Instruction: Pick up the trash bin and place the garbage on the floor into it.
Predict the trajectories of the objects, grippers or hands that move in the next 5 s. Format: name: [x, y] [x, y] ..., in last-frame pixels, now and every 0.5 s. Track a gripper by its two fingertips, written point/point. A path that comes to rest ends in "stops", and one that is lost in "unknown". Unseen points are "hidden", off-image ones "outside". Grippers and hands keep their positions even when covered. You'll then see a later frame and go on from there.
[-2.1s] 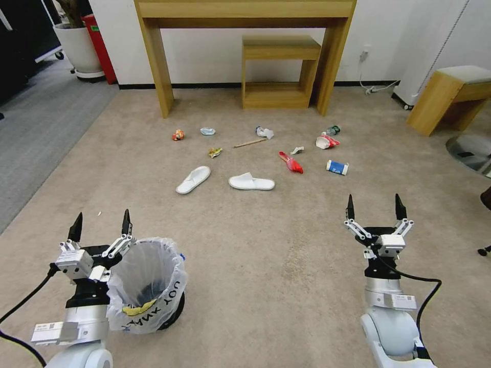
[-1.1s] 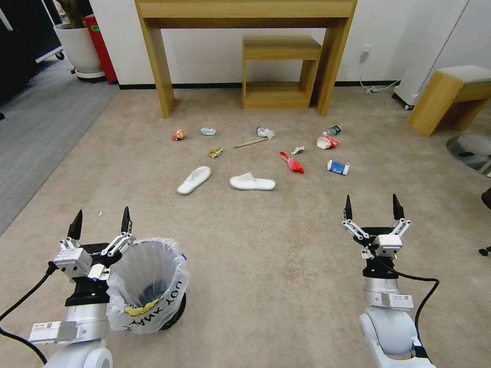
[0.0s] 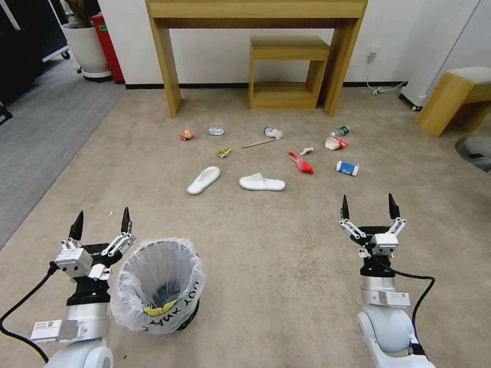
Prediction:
trash bin with plastic liner: [158, 287] [158, 287] [156, 295] [155, 304] [153, 309] stops
robot's left gripper: [85, 216]/[130, 211] [84, 218]/[129, 213] [90, 219]/[134, 215] [91, 220]/[135, 216] [87, 222]/[132, 216] [87, 252]/[131, 245] [102, 275]/[142, 266] [98, 296]/[136, 289] [96, 303]/[134, 296] [102, 300]/[137, 294] [106, 301]/[140, 294]
robot's right gripper: [390, 196]/[345, 198] [391, 197]/[346, 198] [384, 197]/[340, 200] [383, 199]/[339, 202] [384, 198]/[341, 201] [384, 205]/[342, 208] [387, 208]/[344, 211] [397, 214]/[353, 216] [402, 219]/[356, 220] stops

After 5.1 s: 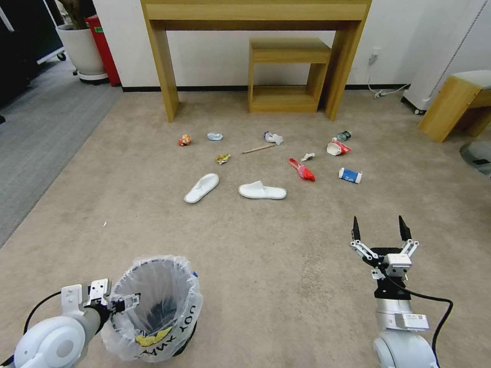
trash bin with plastic liner: [153, 309] [153, 311] [152, 312] [155, 315] [157, 308] [160, 293] [163, 281] [163, 282] [162, 284] stops
white slipper: [262, 191] [262, 191] [262, 191] [262, 191] [262, 191] [262, 191] [262, 191] [262, 191] [262, 191] [262, 192] [264, 207]
robot's left gripper: [107, 303]/[140, 296] [111, 303]/[145, 298] [112, 308]/[134, 305] [124, 311]/[128, 310] [127, 305]/[127, 305] [131, 283]/[131, 283] [128, 280]/[129, 280] [130, 282]/[130, 282] [128, 285]/[129, 285] stops
robot's right gripper: [400, 219]/[355, 220] [400, 219]/[355, 220] [404, 217]/[358, 218] [406, 218]/[360, 219] [408, 218]/[362, 218] [407, 216]/[361, 216] [410, 215]/[363, 215] [409, 215]/[361, 215] [397, 215]/[351, 216] stops

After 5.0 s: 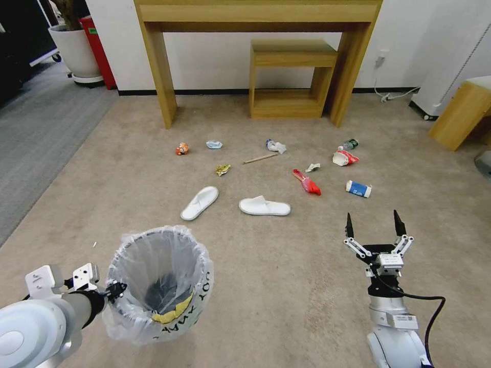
trash bin with plastic liner: [160, 284] [160, 285] [159, 284] [157, 284] [156, 281] [157, 281] [159, 281] [159, 281] [158, 279] [155, 279] [140, 270]
white slipper: [264, 207] [265, 206] [275, 206] [303, 207] [301, 206] [301, 207] [305, 224] [313, 251] [319, 275] [321, 284] [321, 283]
robot's left gripper: [125, 287]/[126, 287] [125, 288]/[125, 288] [125, 287]/[125, 287] [124, 286]/[124, 286] [123, 283]/[123, 283] [124, 283]/[124, 283] [125, 282]/[125, 282] [125, 283]/[125, 283] [125, 283]/[125, 283] [123, 283]/[123, 283] [107, 278]/[107, 278]
robot's right gripper: [395, 213]/[348, 216] [394, 212]/[348, 216] [394, 212]/[348, 216] [391, 212]/[345, 216] [391, 210]/[345, 215] [386, 211]/[340, 217] [386, 210]/[341, 216] [384, 212]/[339, 218] [386, 211]/[341, 217] stops

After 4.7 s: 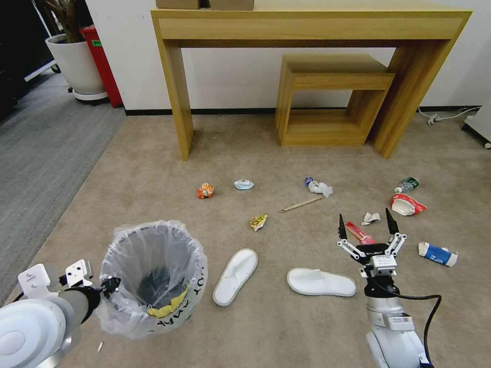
trash bin with plastic liner: [153, 279] [130, 265] [112, 259] [115, 261] [118, 262] [120, 263] [121, 263] [123, 263] [125, 266] [131, 270] [134, 274]
white slipper: [321, 283] [321, 283] [321, 283] [321, 283] [322, 287] [323, 292] [325, 301] stops
robot's left gripper: [118, 281]/[119, 281] [95, 268]/[95, 268] [79, 264]/[79, 263] [82, 266]/[82, 266] [85, 266]/[85, 266] [88, 269]/[88, 269] [88, 268]/[89, 268] [91, 266]/[91, 265] [91, 267]/[91, 267] [99, 276]/[99, 276] [100, 277]/[100, 277]
robot's right gripper: [387, 211]/[341, 217] [390, 210]/[344, 216] [385, 210]/[342, 213] [381, 207]/[339, 210] [372, 209]/[330, 215] [373, 209]/[332, 214] [391, 209]/[351, 208] [377, 229]/[345, 231] [331, 269]/[302, 263] [353, 239]/[326, 252] [352, 237]/[340, 266]

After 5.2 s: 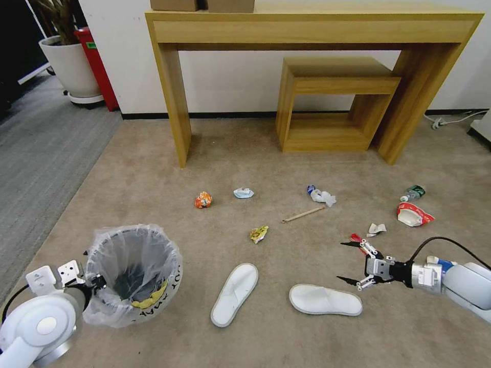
robot's right gripper: [343, 244]/[339, 277] [348, 246]/[342, 278] [334, 255]/[330, 286] [320, 261]/[317, 291] [334, 268]/[326, 296] [332, 274]/[327, 302] [325, 275]/[320, 302] [321, 290]/[314, 317] [329, 294]/[321, 321] [338, 284]/[328, 309] [332, 283]/[323, 308]

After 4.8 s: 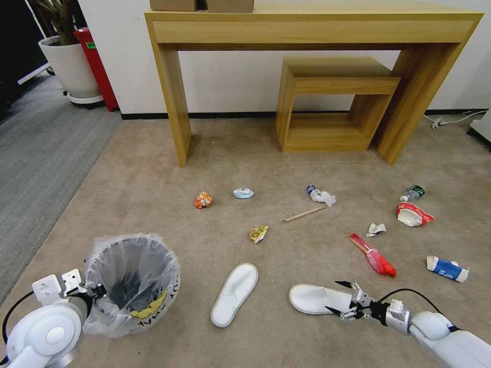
trash bin with plastic liner: [133, 284] [131, 282] [131, 282] [131, 283] [131, 284] [131, 284] [131, 284] [130, 282] [131, 280] [131, 278] [131, 274]
white slipper: [325, 301] [325, 301] [325, 301] [325, 301] [325, 301] [325, 301] [323, 301] [319, 299] [313, 278] [305, 234] [294, 197]
robot's left gripper: [99, 288]/[99, 288] [97, 286]/[98, 285] [98, 285]/[98, 285] [98, 286]/[98, 286] [98, 287]/[98, 287] [98, 287]/[98, 287] [98, 286]/[98, 286] [96, 285]/[97, 285] [96, 284]/[97, 284] [98, 283]/[99, 283] [97, 276]/[98, 276]
robot's right gripper: [337, 283]/[327, 308] [329, 281]/[319, 305] [327, 285]/[317, 308] [324, 285]/[314, 308] [324, 284]/[313, 307] [322, 286]/[311, 309] [316, 287]/[310, 299] [310, 287]/[310, 287] [306, 278]/[306, 278] [301, 218]/[301, 218] [300, 174]/[300, 174]

